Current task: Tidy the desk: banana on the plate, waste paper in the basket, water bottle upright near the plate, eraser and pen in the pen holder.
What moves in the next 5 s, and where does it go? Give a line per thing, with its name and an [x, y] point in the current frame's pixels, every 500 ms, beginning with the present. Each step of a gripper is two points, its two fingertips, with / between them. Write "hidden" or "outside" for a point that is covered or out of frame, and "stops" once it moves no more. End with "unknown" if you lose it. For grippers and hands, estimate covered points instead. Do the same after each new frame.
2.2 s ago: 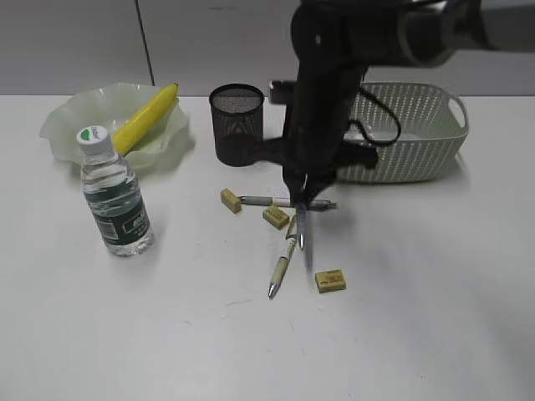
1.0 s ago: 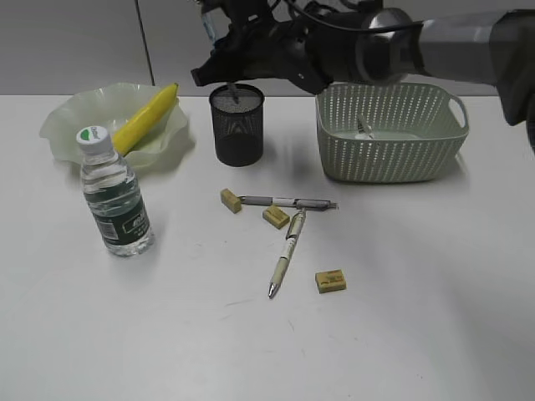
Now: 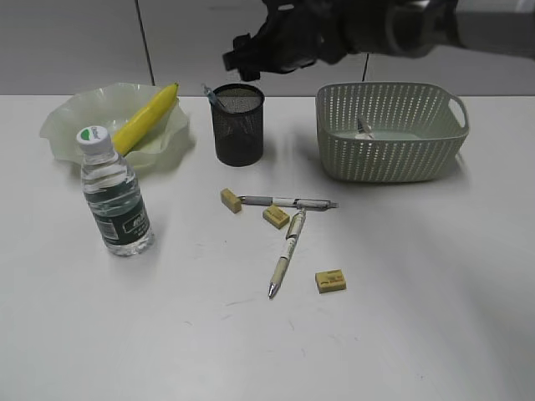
robot's left gripper: outside outside outside outside outside outside [148, 81]/[177, 102] [241, 59]/[262, 82] [271, 104]/[283, 128] [289, 157]/[295, 182] [287, 166]/[293, 192]
robot's right gripper: [246, 63]/[284, 54] [323, 76]/[360, 61] [419, 119]/[463, 99] outside stops

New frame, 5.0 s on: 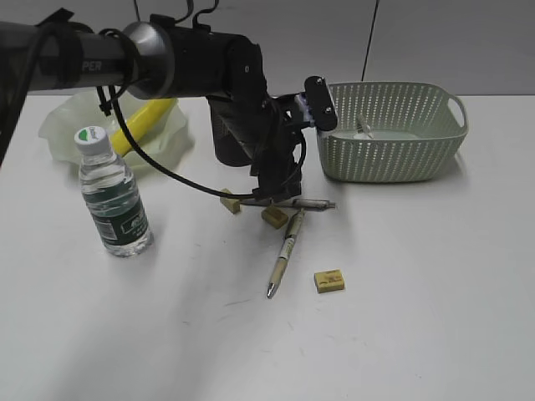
grey and white pen: [288, 202] [288, 202] [287, 200] [284, 196] [283, 174] [281, 108] [253, 38] [219, 12] [226, 13] [235, 23] [235, 38]
robot's left gripper: [288, 165]/[294, 191] [286, 175]/[291, 200] [285, 182]/[289, 204] [286, 192]/[287, 197] [287, 171]/[288, 176] [290, 109]/[292, 114] [247, 32]/[251, 34] [219, 17]/[223, 17] [228, 7]/[233, 7] [229, 6]/[235, 5] [224, 13]/[230, 12]

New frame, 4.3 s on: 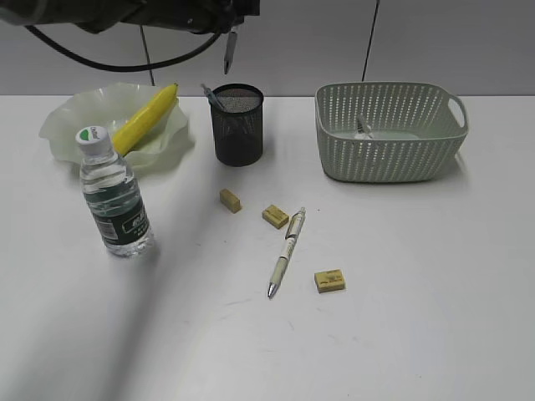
grey and white pen: [235, 17] [235, 31] [235, 46] [238, 65] [241, 84] [239, 97] [238, 111] stops
robot's left gripper: [235, 15]/[240, 15] [230, 15]/[236, 15] [234, 28]/[240, 27] [239, 57]/[244, 57] [230, 60]/[256, 61] outside outside outside/[36, 92] outside stops
robot's right gripper: outside outside outside outside outside outside outside outside outside [476, 145]/[519, 119] [321, 142]/[361, 133]

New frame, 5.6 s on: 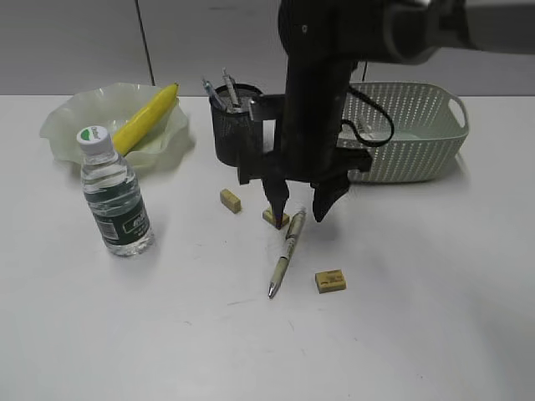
cream pen: [287, 253] [283, 205] [280, 158] [263, 106] [227, 48] [222, 53] [234, 89] [241, 111] stops
yellow eraser: [275, 216] [263, 216] [251, 216] [244, 216] stops
robot's right gripper: [277, 219]/[314, 215] [271, 253]/[301, 250] [291, 230]/[300, 228] [243, 56]/[252, 55] [215, 23]/[222, 20] [224, 61]/[230, 58] [226, 86]/[238, 82] [238, 99]/[266, 88] [299, 78]/[333, 63] [328, 93]/[363, 80] [501, 230]/outside

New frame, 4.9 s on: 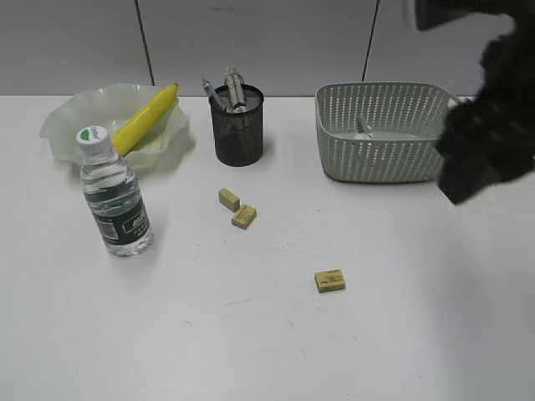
robot's left gripper: outside outside outside outside [76, 171]/[106, 188] [190, 117]/[219, 124] [250, 153]/[277, 162] [241, 181]/[267, 193] [229, 212]/[258, 227] [240, 214]/[262, 226] [240, 200]/[252, 206]
robot's right gripper: [450, 186]/[489, 166] outside outside stops

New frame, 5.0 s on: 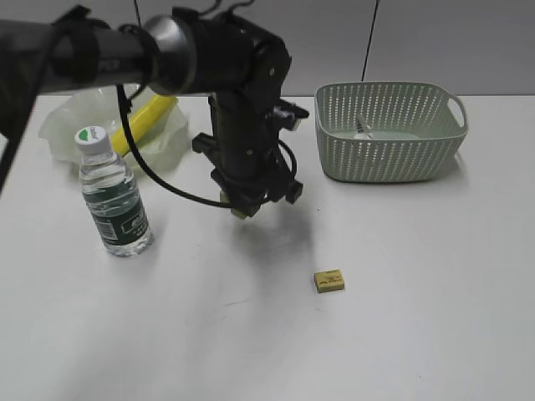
yellow eraser: [242, 208] [249, 78] hidden hidden hidden hidden hidden hidden hidden hidden hidden
robot's left gripper: [240, 200]/[252, 206] [246, 67]/[259, 72] [221, 63]/[233, 66] [225, 83]/[246, 87] [209, 32]/[246, 38] outside outside outside stops
robot's right gripper: outside outside outside outside outside outside outside outside outside outside [386, 197]/[422, 174]

